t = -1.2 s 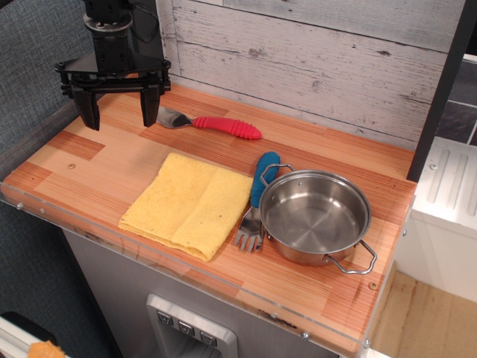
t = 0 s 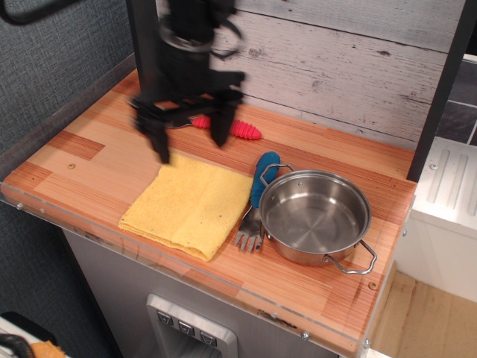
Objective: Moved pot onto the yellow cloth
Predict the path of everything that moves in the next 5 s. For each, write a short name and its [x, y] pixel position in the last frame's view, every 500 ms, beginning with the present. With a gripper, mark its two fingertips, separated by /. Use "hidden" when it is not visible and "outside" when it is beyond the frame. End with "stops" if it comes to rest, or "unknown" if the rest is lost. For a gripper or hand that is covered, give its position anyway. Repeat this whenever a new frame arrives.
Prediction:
steel pot: [316, 217] [316, 217] [316, 217] [316, 217] [328, 216] [346, 208] [311, 171] [237, 140] [196, 152] [192, 164] [185, 176]
black robot gripper: [165, 163]/[220, 145] [229, 210]/[276, 184] [252, 236]/[298, 209] [274, 262]/[321, 234] [291, 264]/[317, 247] [303, 249]/[313, 240] [271, 216]/[280, 206] [206, 190]/[214, 179] [171, 203]/[180, 192] [169, 214]/[178, 203] [165, 226]/[174, 215]

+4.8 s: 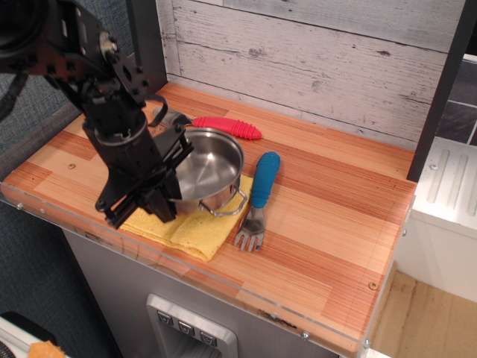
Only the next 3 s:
steel pot: [189, 171] [181, 183] [183, 195] stops
black robot gripper: [168, 221]/[177, 210] [161, 232]/[170, 220] [152, 236]/[168, 217] [137, 219]/[177, 182] [147, 166]/[200, 144] [178, 129]/[238, 124] [195, 114]/[256, 117]

